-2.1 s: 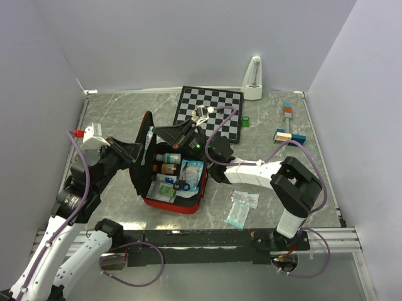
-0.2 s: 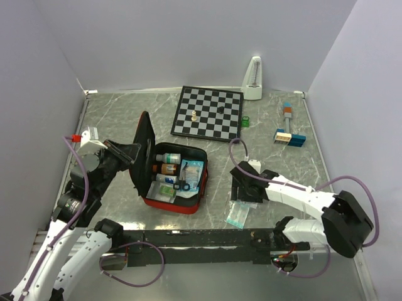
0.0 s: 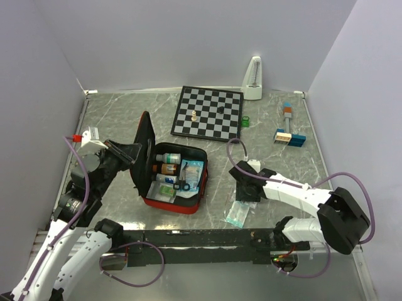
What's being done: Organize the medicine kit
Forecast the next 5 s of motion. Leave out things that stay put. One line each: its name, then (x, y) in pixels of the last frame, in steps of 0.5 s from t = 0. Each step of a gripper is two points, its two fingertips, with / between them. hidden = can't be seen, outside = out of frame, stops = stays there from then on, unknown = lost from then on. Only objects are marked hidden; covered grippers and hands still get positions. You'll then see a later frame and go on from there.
teal bandage packet: (237, 213) (223, 206) (213, 201) (213, 201) (213, 200) (215, 191) (219, 165) (208, 168) (197, 170) (190, 171) (190, 170)
clear bag of white wipes: (245, 199) (234, 195) (226, 191) stops
robot's right gripper: (240, 199)/(249, 200) (232, 192)/(232, 192) (218, 174)/(229, 175) (216, 191)/(227, 188) (220, 189)/(224, 188) (224, 185)/(224, 185) (224, 162)/(224, 162) (194, 142)/(194, 142) (181, 147)/(188, 145) (189, 167)/(201, 163) (214, 174)/(227, 171)

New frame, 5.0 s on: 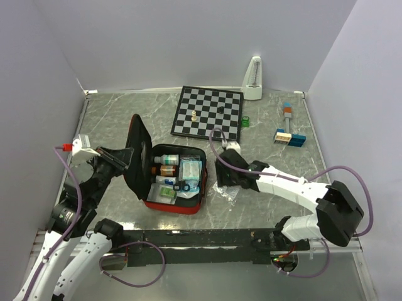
clear bag of white wipes: (225, 191) (224, 189) (207, 175) (190, 161) (173, 147) (172, 148) (170, 149) stops
robot's left gripper: (131, 149)/(132, 148) (130, 150)/(131, 149) (130, 150)/(131, 149) (139, 147)/(140, 147) (155, 143)/(156, 143) stops
robot's right gripper: (219, 181)/(232, 179) (227, 194)/(239, 192) (232, 186)/(232, 186) (215, 152)/(215, 152) (186, 145)/(186, 145) (186, 149)/(186, 149) (178, 143)/(178, 143) (173, 147)/(173, 147) (177, 145)/(177, 145) (166, 146)/(166, 146) (163, 147)/(163, 147)

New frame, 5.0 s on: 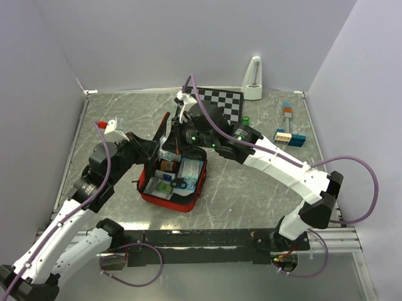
clear bag of white wipes: (167, 149) (164, 149) (159, 150) hidden hidden (158, 147) hidden hidden hidden hidden hidden
robot's left gripper: (156, 142)/(157, 142) (156, 143)/(157, 142) (152, 142)/(154, 142) (151, 142)/(153, 142) (151, 143)/(152, 142) (152, 143)/(153, 143) (157, 145)/(158, 145) (155, 144)/(157, 144) (155, 145)/(156, 145) (163, 157)/(179, 157) (140, 171)/(158, 162)
robot's right gripper: (163, 147)/(163, 147) (163, 146)/(163, 146) (156, 145)/(156, 145) (151, 149)/(155, 148) (162, 145)/(172, 143) (188, 166)/(197, 164) (163, 146)/(163, 146) (156, 150)/(156, 150) (162, 144)/(172, 140) (217, 153)/(232, 151) (205, 172)/(218, 171)

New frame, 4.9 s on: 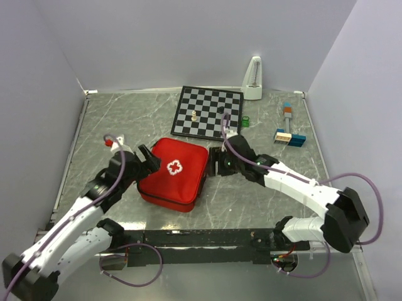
red first aid case: (173, 175) (179, 174) (188, 173) (196, 174) (198, 174) (194, 169) stops
robot's left gripper: (141, 168)/(159, 159) (144, 174)/(158, 164) (164, 182)/(175, 179) (168, 189)/(180, 188) (167, 182)/(179, 178) (164, 176)/(175, 171) (150, 164)/(161, 160) (167, 193)/(175, 191) (171, 197)/(176, 195) (173, 198)/(177, 198) (175, 198)/(177, 198)
robot's right gripper: (205, 170)/(219, 169) (196, 175)/(211, 176) (202, 167)/(217, 167) (206, 161)/(220, 160) (206, 162)/(220, 162) (201, 155)/(214, 155) (209, 149)/(227, 149) (201, 168)/(216, 163) (201, 173)/(215, 167) stops

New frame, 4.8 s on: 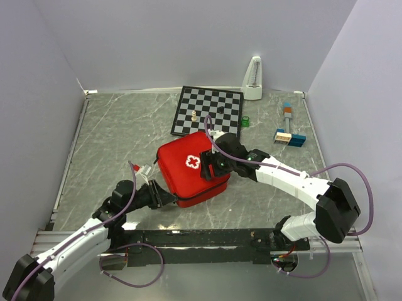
red first aid case: (193, 169) (193, 169) (193, 169) (193, 169) (193, 168) (195, 166) (198, 165) stops
robot's left gripper: (175, 198)/(177, 198) (176, 198)/(177, 198) (176, 199)/(176, 199) (175, 198)/(176, 198) (173, 194)/(174, 194) (173, 186)/(174, 185) (171, 186)/(172, 186) (172, 186)/(172, 186) (172, 186)/(172, 186) (171, 187)/(172, 186) (175, 188)/(176, 188)
robot's right gripper: (201, 175)/(215, 170) (201, 175)/(215, 170) (216, 162)/(234, 160) (221, 166)/(226, 166) (223, 168)/(223, 168) (221, 177)/(231, 177) (190, 160)/(203, 157) (170, 161)/(183, 156) (167, 159)/(180, 153) (171, 157)/(171, 157) (172, 157)/(177, 155)

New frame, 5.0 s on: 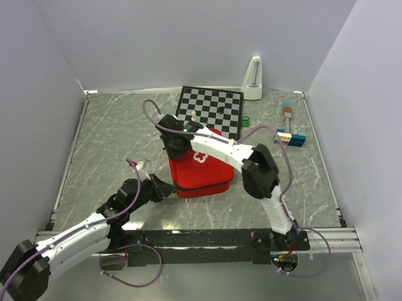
red first aid case: (200, 164) (199, 165) (200, 165) (206, 163) (209, 163) (208, 166) (204, 168) (195, 170) (185, 171) stops
robot's left gripper: (175, 188)/(176, 188) (173, 191)/(174, 191) (174, 190)/(175, 190) (177, 184)/(177, 184) (176, 180)/(177, 180) (177, 184)/(177, 184) (173, 198)/(182, 198) (155, 187)/(170, 182) (149, 179)/(164, 170) (146, 175)/(162, 166) (153, 169)/(159, 165)
robot's right gripper: (172, 157)/(177, 155) (224, 156)/(237, 156) (224, 164)/(225, 164) (231, 168)/(231, 168) (232, 171)/(232, 171) (232, 172)/(232, 172) (227, 172)/(237, 174) (222, 159)/(233, 159) (197, 158)/(206, 152) (210, 150)/(225, 147) (212, 190)/(225, 189)

